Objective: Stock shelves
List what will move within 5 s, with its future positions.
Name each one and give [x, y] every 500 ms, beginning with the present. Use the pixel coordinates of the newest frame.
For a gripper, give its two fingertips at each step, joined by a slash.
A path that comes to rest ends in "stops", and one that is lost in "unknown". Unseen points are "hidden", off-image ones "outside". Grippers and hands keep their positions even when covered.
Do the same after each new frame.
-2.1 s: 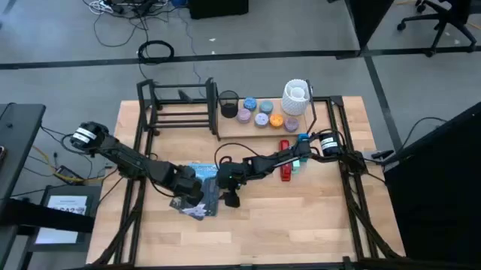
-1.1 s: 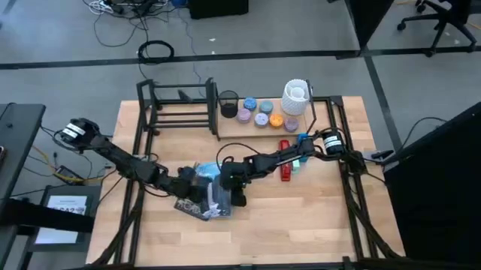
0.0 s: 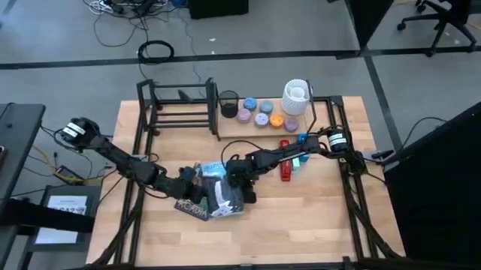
Acadia book: [199, 192] [199, 192] [199, 190] [201, 187] [201, 185] [201, 185] [201, 184] [201, 184] [202, 184] [210, 186] [209, 187]
left gripper: [208, 194]/[202, 198] [207, 195]/[202, 197] [205, 193]/[201, 196] [204, 189]/[200, 193] [208, 186]/[203, 192] [214, 188]/[205, 194] [217, 190]/[205, 195] [212, 191]/[201, 192] [206, 192]/[197, 191] [216, 193]/[206, 194] [220, 192]/[211, 194]

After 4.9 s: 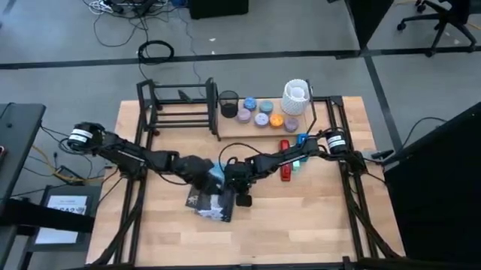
blue and gray book: [217, 191] [218, 192] [201, 147] [190, 110] [194, 93] [203, 91] [204, 92] [203, 93] [202, 93] [205, 90] [207, 92]
left gripper: [221, 192]/[211, 194] [217, 194]/[211, 195] [202, 159]/[197, 161] [192, 125]/[188, 126] [197, 101]/[193, 101] [206, 96]/[202, 96] [207, 96]/[203, 96] [206, 95]/[201, 95] [205, 93]/[200, 93] [207, 90]/[203, 90] [209, 91]/[205, 91]
right gripper: [234, 191]/[234, 186] [236, 190]/[236, 184] [243, 179]/[243, 172] [251, 175]/[251, 167] [262, 183]/[260, 175] [268, 191]/[266, 183] [269, 193]/[267, 184] [265, 191]/[263, 183] stops

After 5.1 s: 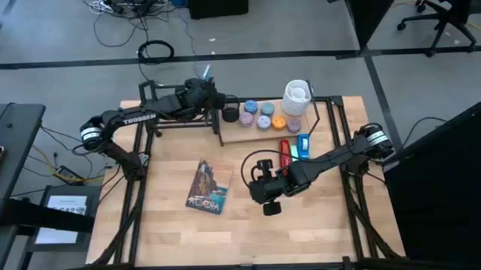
Acadia book: [209, 187] [209, 187] [209, 187] [209, 187] [209, 187] [209, 187] [209, 187] [210, 187] [214, 186] [219, 184] [219, 184]
left gripper: [210, 92]/[205, 92] [210, 92]/[205, 92] [210, 92]/[205, 92] [210, 89]/[204, 89] [211, 87]/[200, 87] [206, 106]/[195, 105] [203, 156]/[193, 153] [203, 191]/[193, 190] [203, 192]/[195, 193] [213, 191]/[203, 192] [211, 189]/[202, 191]
right gripper: [263, 190]/[261, 181] [262, 189]/[260, 180] [260, 187]/[259, 179] [259, 187]/[257, 178] [259, 187]/[257, 178] [257, 189]/[255, 181] [251, 195]/[250, 187] [242, 200]/[242, 193] [233, 198]/[234, 192] [232, 196]/[233, 190] [240, 191]/[240, 184]

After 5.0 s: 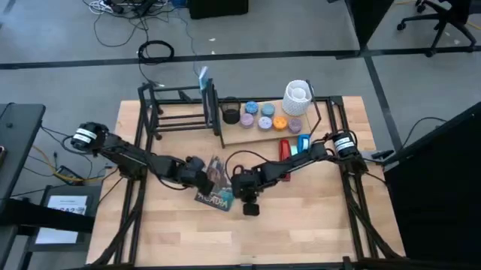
Acadia book: [219, 184] [222, 184] [227, 188] [231, 191] [232, 189] [236, 183] [231, 159] [216, 133] [201, 107] [192, 92] [192, 92]
left gripper: [211, 189]/[202, 191] [216, 180]/[208, 185] [221, 184]/[214, 188] [223, 192]/[216, 193] [227, 190]/[220, 193] [228, 186]/[224, 189] [223, 168]/[221, 171] [212, 143]/[209, 145] [202, 118]/[198, 120] [196, 103]/[191, 104] [197, 103]/[192, 104]
right gripper: [240, 191]/[240, 184] [237, 187]/[238, 181] [239, 188]/[240, 182] [243, 190]/[243, 184] [243, 190]/[243, 184] [252, 196]/[251, 189] [268, 207]/[266, 200] stops

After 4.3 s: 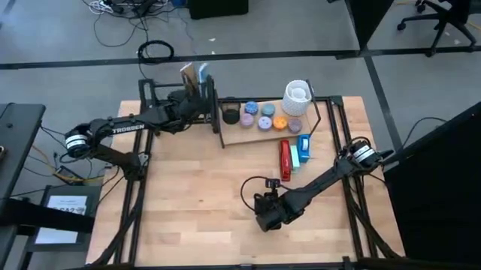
Acadia book: [192, 92] [192, 92] [192, 93] [194, 93] [199, 94] stops
left gripper: [195, 103]/[191, 104] [196, 103]/[192, 104] [197, 103]/[193, 104] [199, 103]/[195, 104] [202, 104]/[198, 105] [203, 104]/[197, 105] [202, 105]/[194, 104] [202, 105]/[191, 103] [210, 119]/[203, 120] [223, 141]/[225, 148] [234, 170]/[239, 178]
right gripper: [268, 210]/[265, 203] [267, 209]/[265, 203] [266, 209]/[264, 202] [265, 208]/[263, 201] [263, 207]/[261, 200] [262, 206]/[260, 200] [262, 207]/[260, 200] [262, 207]/[260, 200] [274, 192]/[273, 184] [294, 168]/[294, 157] [290, 160]/[296, 151]

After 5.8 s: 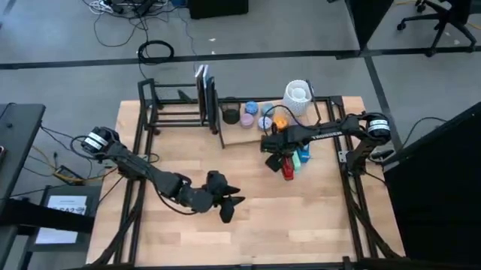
red stapler: [286, 160] [282, 160] [303, 194] [329, 235] stops
right gripper: [280, 158]/[289, 154] [278, 161]/[284, 155] [301, 196]/[304, 189] [331, 239]/[331, 230] [315, 210]/[318, 202] [300, 180]/[304, 173] [291, 161]/[297, 155] [308, 188]/[310, 181] [325, 214]/[324, 206] [327, 209]/[328, 201] [320, 183]/[324, 174]

